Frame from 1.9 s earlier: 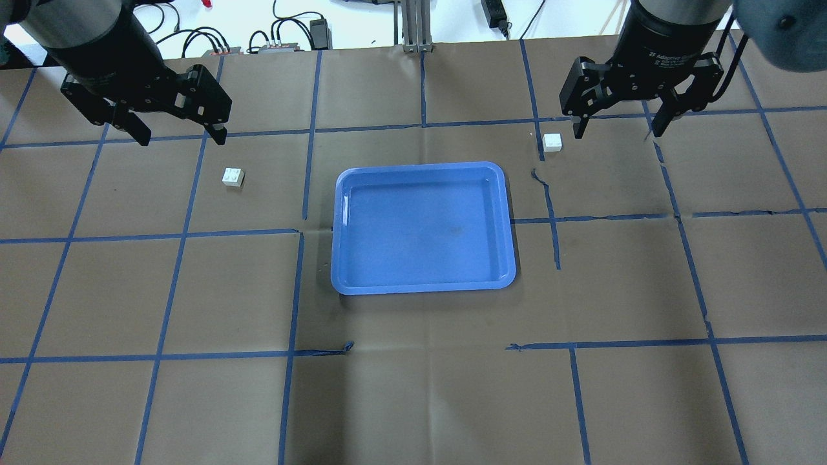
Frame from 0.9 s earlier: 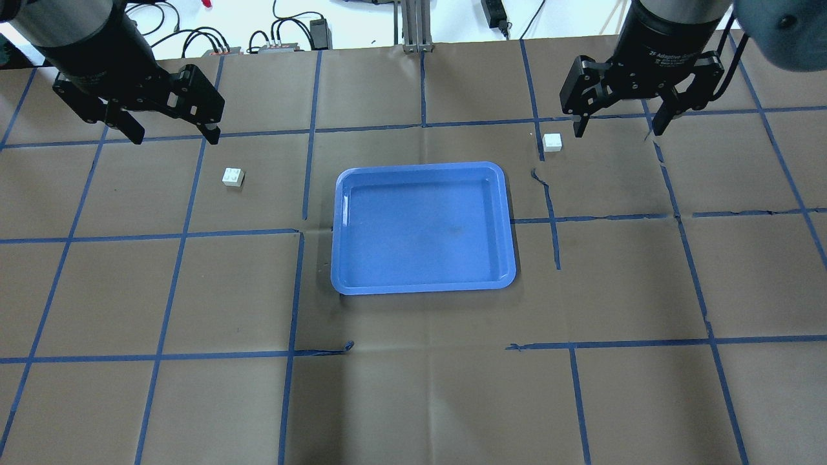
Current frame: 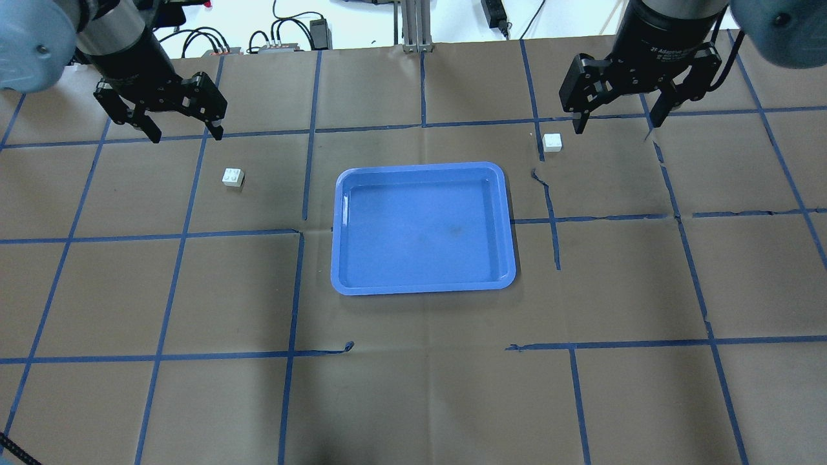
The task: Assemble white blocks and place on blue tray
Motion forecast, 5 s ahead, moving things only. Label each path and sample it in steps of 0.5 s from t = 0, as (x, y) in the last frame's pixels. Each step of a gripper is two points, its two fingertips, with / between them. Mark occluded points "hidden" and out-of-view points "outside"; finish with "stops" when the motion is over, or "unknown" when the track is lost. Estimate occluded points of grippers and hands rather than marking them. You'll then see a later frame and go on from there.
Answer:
white block: (233, 177) (233, 177) (233, 177) (233, 177) (231, 177) (252, 168) (291, 176) (345, 201) (390, 215) (410, 216) hidden
robot's left gripper: (160, 139)/(217, 136) (178, 154)/(223, 153) (198, 177)/(237, 178) (209, 177)/(247, 179) (222, 176)/(241, 177) (228, 169)/(243, 170) (301, 169)/(316, 175) (355, 195)/(367, 206) (388, 206)/(393, 221) (412, 214)/(414, 229) (411, 220)/(412, 236)
robot's right gripper: (580, 129)/(649, 123) (587, 131)/(648, 109) (600, 137)/(637, 95) (603, 115)/(617, 67) (604, 91)/(595, 44) (619, 100)/(601, 59) (600, 113)/(583, 76) (585, 127)/(570, 90) (577, 145)/(567, 108) (567, 153)/(561, 118) (564, 159)/(558, 124)

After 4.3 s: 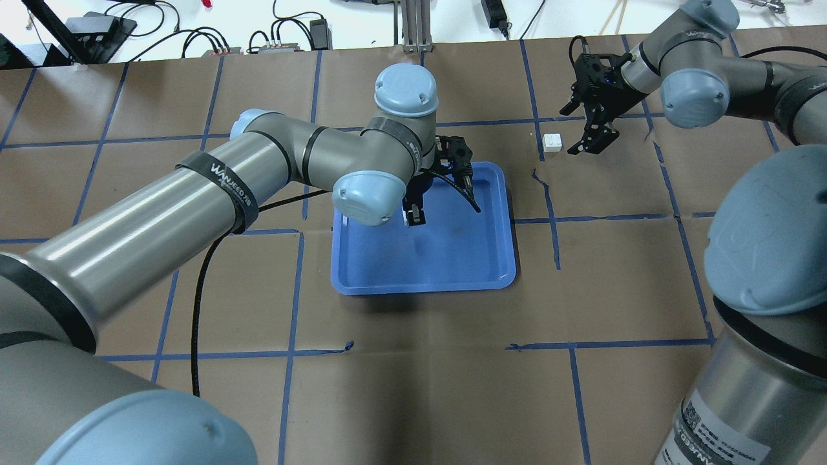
white block: (410, 216) hidden hidden hidden hidden (411, 232) stops
white block: (552, 142) (552, 142) (552, 142) (552, 140) (552, 133) (553, 125) (520, 154) (472, 191) (444, 216) (435, 225) (433, 227)
robot's left gripper: (408, 207)/(411, 222) (412, 220)/(413, 236) (409, 219)/(412, 240) (403, 195)/(408, 237) (348, 160)/(363, 202) (280, 158)/(303, 201) (257, 144)/(300, 177) (222, 134)/(279, 153) (197, 124)/(258, 135) (186, 125)/(250, 129) (178, 128)/(242, 128)
robot's right gripper: (571, 150)/(564, 114) (565, 157)/(559, 122) (563, 158)/(558, 125) (558, 150)/(556, 135) (560, 145)/(558, 132) (560, 132)/(558, 117) (533, 160)/(530, 144) (476, 198)/(476, 182) (446, 226)/(447, 210) (440, 234)/(441, 218) (435, 237)/(436, 221)

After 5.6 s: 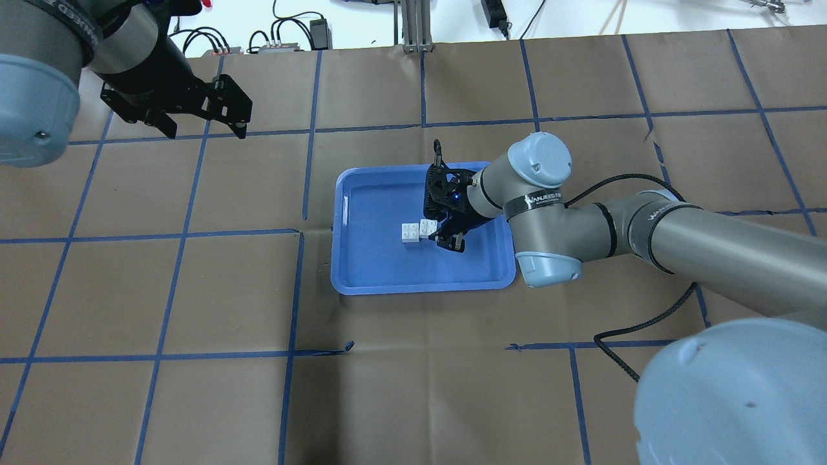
robot's left gripper: (178, 133)/(241, 132) (179, 134)/(242, 133) (182, 139)/(245, 139) (183, 140)/(246, 140) (183, 140)/(246, 140) (184, 141)/(246, 140) (184, 141)/(247, 141) (185, 141)/(247, 142) (187, 145)/(249, 146) stops
robot's right gripper: (433, 236)/(435, 220) (433, 237)/(434, 222) (431, 239)/(432, 224) (431, 240)/(432, 224) (431, 241)/(432, 225) (431, 241)/(432, 224) (430, 243)/(432, 223) (431, 246)/(433, 217) (433, 248)/(438, 207) (448, 231)/(455, 190) (481, 202)/(500, 164)

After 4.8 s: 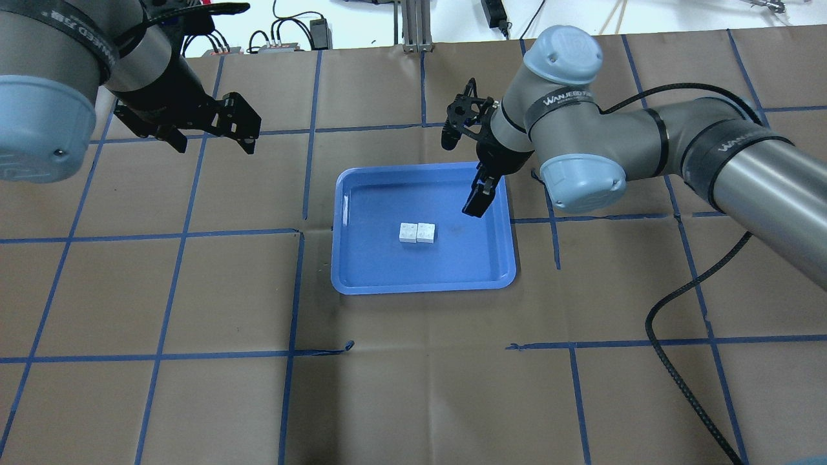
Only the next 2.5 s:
robot's right gripper: (467, 213)/(481, 173) (501, 187)/(530, 152) (558, 141)/(609, 116) (593, 122)/(667, 114) (590, 150)/(666, 151) (590, 157)/(666, 159)

